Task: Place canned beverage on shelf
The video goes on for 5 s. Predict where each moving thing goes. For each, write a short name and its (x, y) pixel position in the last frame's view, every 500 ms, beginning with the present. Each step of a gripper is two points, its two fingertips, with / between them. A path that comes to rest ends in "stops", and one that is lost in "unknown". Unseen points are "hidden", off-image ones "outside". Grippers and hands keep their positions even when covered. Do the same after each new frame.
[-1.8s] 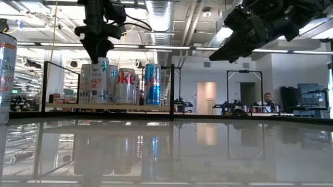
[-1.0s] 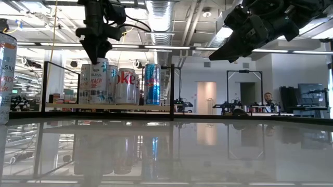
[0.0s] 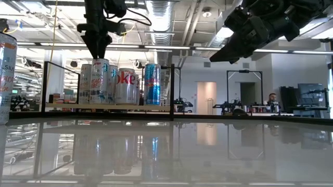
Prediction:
Celsius Tropical Vibe can: (3, 78) (3, 78) (3, 78) (3, 78) (3, 78) (3, 78) (3, 78) (3, 78) (3, 78) (4, 79) (14, 78)
robot's left gripper: (103, 60)/(96, 59) (101, 53)/(96, 51) (93, 34)/(89, 23) (36, 8)/outside (29, 30)/outside (34, 24)/outside (4, 20)/(13, 8) (2, 25)/(14, 19) outside/(4, 30) outside (9, 51)/outside
robot's right gripper: (210, 60)/(210, 60) (210, 60)/(210, 60) (207, 52)/(207, 52) (196, 31)/(196, 32) (174, 37)/(174, 37) (175, 36)/(175, 37) (174, 38)/(174, 39) (179, 49)/(179, 50) (183, 57)/(183, 58) (184, 60)/(184, 61) (182, 59)/(182, 59)

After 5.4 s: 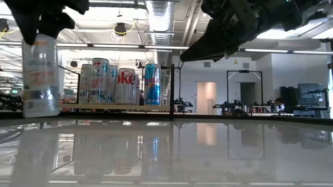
Celsius Tropical Vibe can: (41, 76) (34, 78) (27, 79) (22, 81) (21, 82) (35, 79) (76, 70) (70, 78) (71, 79) stops
robot's left gripper: (44, 51)/(27, 44) (44, 52)/(20, 42) (38, 50)/(18, 38) (38, 51)/(26, 40) (32, 59)/(19, 51) (42, 53)/(32, 47) (74, 55)/(70, 52) (73, 63)/(68, 61) (77, 65)/(72, 64) (79, 66)/(74, 65) (80, 66)/(75, 65)
robot's right gripper: (182, 59)/(182, 59) (181, 59)/(181, 59) (181, 59)/(181, 59) (181, 58)/(181, 59) (183, 61)/(183, 61) (183, 61)/(183, 61) (189, 60)/(189, 61) (209, 50)/(209, 51) (230, 35)/(230, 35) (242, 25)/(242, 25) (243, 29)/(243, 29)

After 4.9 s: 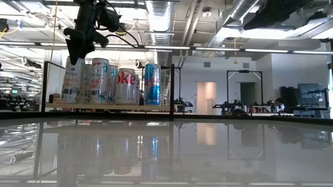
robot's left gripper: (79, 66)/(75, 65) (79, 66)/(73, 65) (91, 49)/(87, 48) (118, 12)/(114, 0) (107, 35)/(103, 27) (82, 32)/(82, 32) (84, 58)/(84, 57) stops
robot's right gripper: (243, 28)/(243, 28) (243, 29)/(243, 29) (244, 28)/(243, 28) (246, 10)/(246, 10) (246, 37)/(246, 37) (248, 61)/(248, 62) (249, 70)/(249, 71) (253, 82)/(253, 82) stops

